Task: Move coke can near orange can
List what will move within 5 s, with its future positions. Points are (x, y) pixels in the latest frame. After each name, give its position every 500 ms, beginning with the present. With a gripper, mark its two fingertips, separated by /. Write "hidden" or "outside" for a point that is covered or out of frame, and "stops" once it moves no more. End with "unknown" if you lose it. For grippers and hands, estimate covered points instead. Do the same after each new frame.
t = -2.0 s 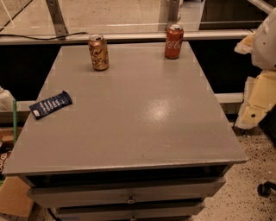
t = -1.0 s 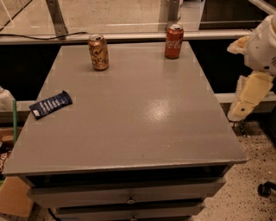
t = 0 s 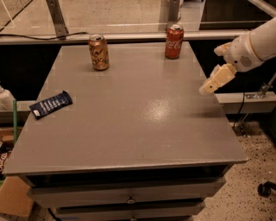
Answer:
red Coca-Cola can: (174, 42) (174, 42) (174, 42) (174, 42) (174, 42) (174, 42) (174, 42) (176, 41) (178, 38) (166, 37) (150, 41)
robot gripper with pale yellow fingers: (202, 91)/(215, 51) (192, 77)/(209, 43) (185, 69)/(205, 39) (182, 67)/(204, 42) (175, 64)/(199, 43) (167, 58)/(191, 39) (162, 51)/(184, 35) (166, 46)/(176, 36) (167, 41)/(175, 34) (155, 41)/(163, 33) (140, 47)/(147, 37)

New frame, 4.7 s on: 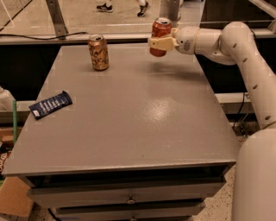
red Coca-Cola can: (160, 38) (145, 43) (132, 46) (125, 47) (122, 48) (118, 50) (117, 52) stops
robot gripper with pale yellow fingers: (150, 42)/(157, 34) (135, 49)/(141, 39) (124, 53)/(128, 42) (117, 55)/(120, 43) (113, 55)/(117, 44) (109, 56)/(113, 45) (108, 57)/(112, 47) (109, 59)/(114, 48) (110, 60)/(116, 47) (112, 67)/(127, 42) (121, 66)/(139, 40)

